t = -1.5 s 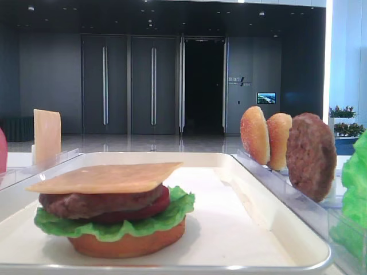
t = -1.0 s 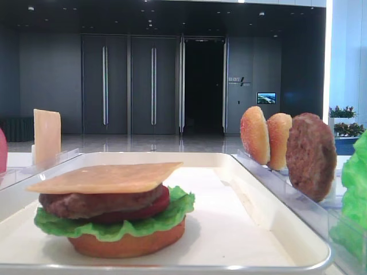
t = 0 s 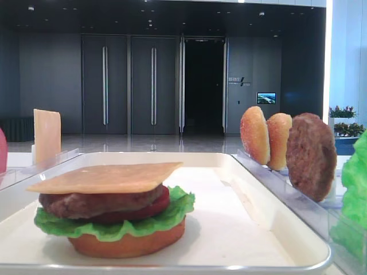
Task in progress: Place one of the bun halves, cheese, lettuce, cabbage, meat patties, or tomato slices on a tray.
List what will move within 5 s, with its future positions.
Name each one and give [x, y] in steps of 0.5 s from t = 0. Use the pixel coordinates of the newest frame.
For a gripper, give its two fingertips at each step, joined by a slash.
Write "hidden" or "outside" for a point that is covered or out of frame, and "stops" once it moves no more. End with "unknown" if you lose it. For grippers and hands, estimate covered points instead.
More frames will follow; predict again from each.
black two-finger gripper: outside outside outside outside outside [366, 58]/[366, 61] [334, 73]/[363, 77] [302, 66]/[335, 71] [246, 50]/[280, 57] [237, 54]/[282, 61] [231, 75]/[279, 82]

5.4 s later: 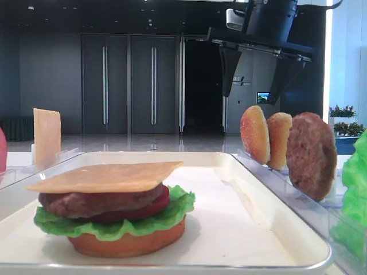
sesame top bun half: [255, 135] [255, 135] [255, 135] [255, 135] [258, 115] [254, 74] [243, 31] [223, 24] [181, 42] [135, 71] [113, 85]
black two-finger gripper: [226, 96]/[271, 104] [224, 108]/[268, 115] [226, 119]/[268, 126] [244, 126]/[265, 124] [248, 105]/[269, 102] [244, 58]/[268, 59] [239, 13]/[263, 15] [224, 0]/[245, 16] [184, 0]/[204, 40] [138, 18]/[160, 69] [114, 34]/[138, 84]

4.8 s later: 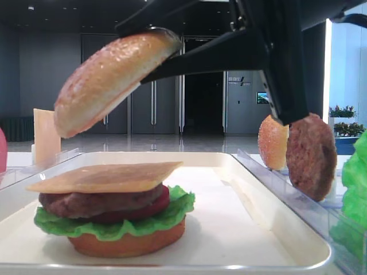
sesame top bun half: [116, 82] [105, 92] [97, 109] [94, 126] [87, 119] [90, 118] [98, 125] [102, 131] [108, 138] [117, 148] [122, 155]
black two-finger gripper: [118, 30]/[142, 81] [105, 44]/[129, 91] [97, 64]/[120, 107] [93, 82]/[116, 124] [87, 73]/[110, 117] [89, 75]/[113, 117] [95, 85]/[120, 124] [91, 81]/[126, 136] [90, 80]/[136, 148] [107, 86]/[166, 155] [142, 56]/[199, 115]

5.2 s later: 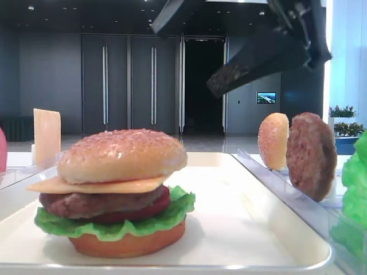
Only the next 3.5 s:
black two-finger gripper: [156, 30]/[212, 89] [290, 20]/[338, 56] outside outside outside outside outside outside

